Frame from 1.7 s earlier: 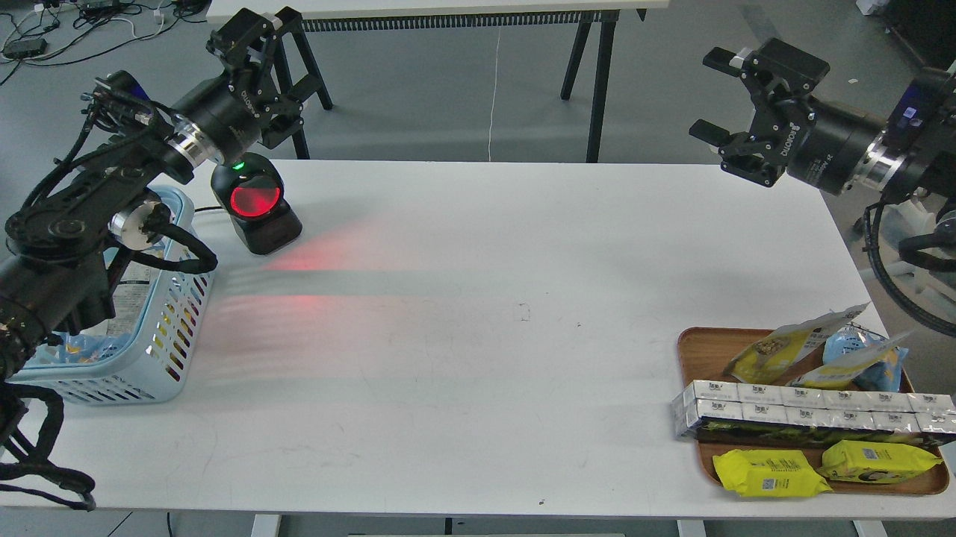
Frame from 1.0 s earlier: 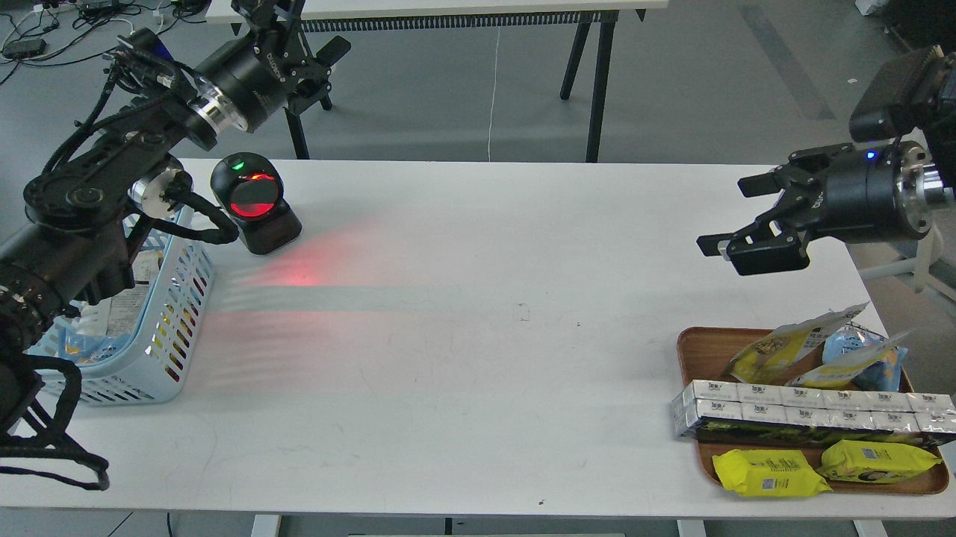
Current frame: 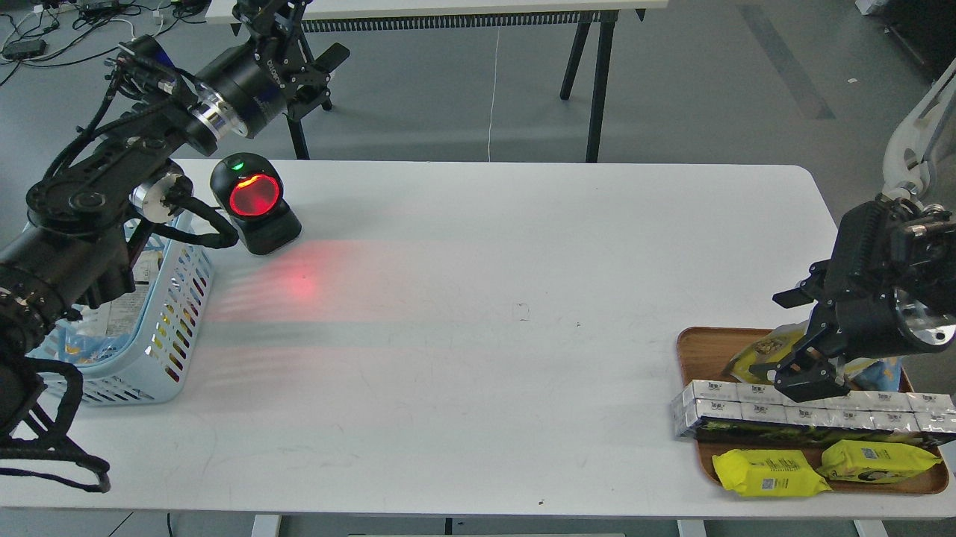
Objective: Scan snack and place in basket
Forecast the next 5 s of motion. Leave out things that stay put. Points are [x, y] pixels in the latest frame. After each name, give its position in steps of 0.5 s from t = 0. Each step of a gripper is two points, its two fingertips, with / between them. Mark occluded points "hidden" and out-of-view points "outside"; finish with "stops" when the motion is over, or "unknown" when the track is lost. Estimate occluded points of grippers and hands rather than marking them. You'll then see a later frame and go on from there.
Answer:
yellow and white snack pouch: [784, 348] [783, 350] [784, 349] [794, 341] [749, 294] [609, 275] [508, 300] [469, 329] [437, 354] stops
robot's left gripper: outside/[343, 54] outside/[342, 60] [327, 1]/[342, 64] [324, 6]/[339, 69] [325, 10]/[339, 72] [317, 8]/[331, 71] [312, 11]/[327, 73] [309, 13]/[324, 74] [308, 13]/[322, 75] [304, 10]/[319, 72] outside/[295, 18]
robot's right gripper: [755, 365]/[777, 299] [781, 351]/[808, 292] [782, 328]/[795, 303] [786, 320]/[786, 320] [765, 277]/[765, 277] [616, 236]/[616, 236] [494, 290]/[494, 290] [444, 321]/[444, 316] [436, 344]/[438, 295] [452, 158]/[492, 109] outside/[668, 5]

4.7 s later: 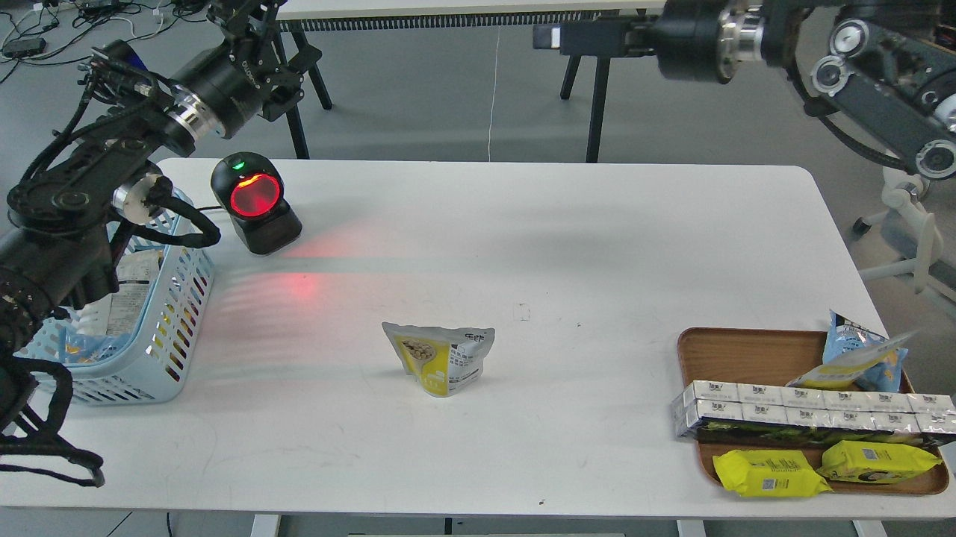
yellow and white snack pouch: [438, 355] [438, 355] [438, 355] [438, 355] [438, 355] [438, 355] [438, 355] [439, 356] [439, 352] [424, 331] [363, 210]
robot's left gripper: outside/[316, 58] outside outside [511, 37]/[459, 25] [406, 283]/[379, 234] [436, 342]/[419, 286] [458, 361]/[443, 308] [476, 346]/[467, 319] [472, 333]/[472, 332] [449, 292]/[449, 292] [384, 158]/[384, 158]
robot's right gripper: [531, 38]/[579, 31] outside outside/[754, 20] outside/[789, 62] [818, 23]/[753, 85] [814, 21]/[749, 83] [816, 22]/[752, 85] [816, 27]/[752, 89] [822, 28]/[757, 90] stops

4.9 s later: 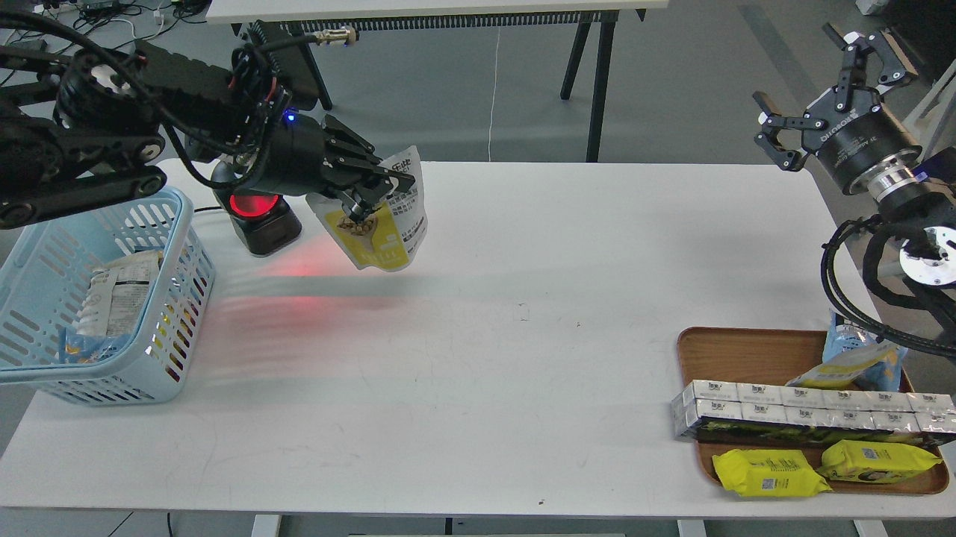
yellow and white snack pouch: [373, 213] [305, 191] [270, 184] [147, 132] [56, 187] [90, 263] [110, 266] [127, 268] stops
robot's left gripper: [400, 173]/[400, 173] [332, 158]/[332, 158] [313, 149]/[313, 149] [164, 82]/[164, 82] [66, 140]/[66, 140] [109, 225]/[108, 224] [133, 231]/[102, 208] [228, 40]/[177, 34] outside [267, 0]/[283, 64] unknown
robot's right gripper: [829, 27]/[764, 89] [829, 25]/[763, 88] [829, 26]/[764, 88] [829, 27]/[764, 89] [829, 27]/[763, 89] [828, 30]/[764, 92] [829, 33]/[764, 95] [823, 20]/[758, 84] outside/[745, 50] outside/[703, 71] unknown

